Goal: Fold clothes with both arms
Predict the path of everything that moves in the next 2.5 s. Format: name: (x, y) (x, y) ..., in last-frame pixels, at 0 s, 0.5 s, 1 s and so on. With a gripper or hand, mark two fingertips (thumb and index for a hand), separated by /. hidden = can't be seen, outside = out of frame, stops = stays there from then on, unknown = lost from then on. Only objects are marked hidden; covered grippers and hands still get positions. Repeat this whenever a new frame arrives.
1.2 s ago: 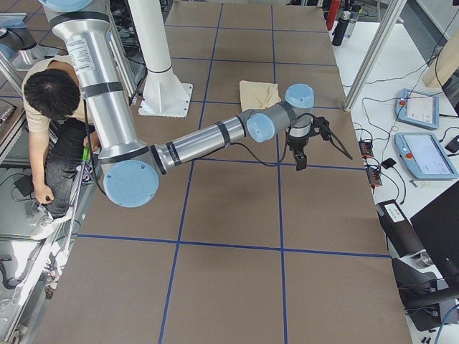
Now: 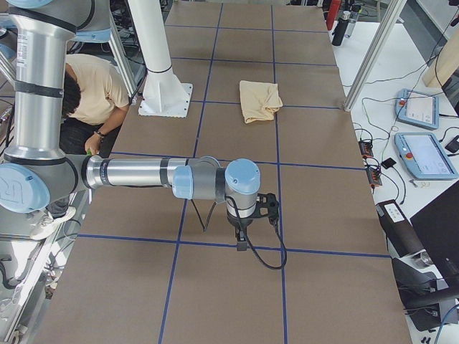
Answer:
green-handled screwdriver: (87, 158) (87, 156) (86, 153) (84, 149) (77, 140) (70, 130)
human hand on the right: (86, 150)/(91, 154) (86, 146)/(91, 152) (85, 142)/(90, 150) (82, 137)/(88, 146) (74, 127)/(80, 138) (65, 116)/(72, 129)
robot's right gripper: (238, 220)/(240, 246) (236, 215)/(238, 240) (237, 213)/(239, 238) (238, 211)/(240, 236) stops

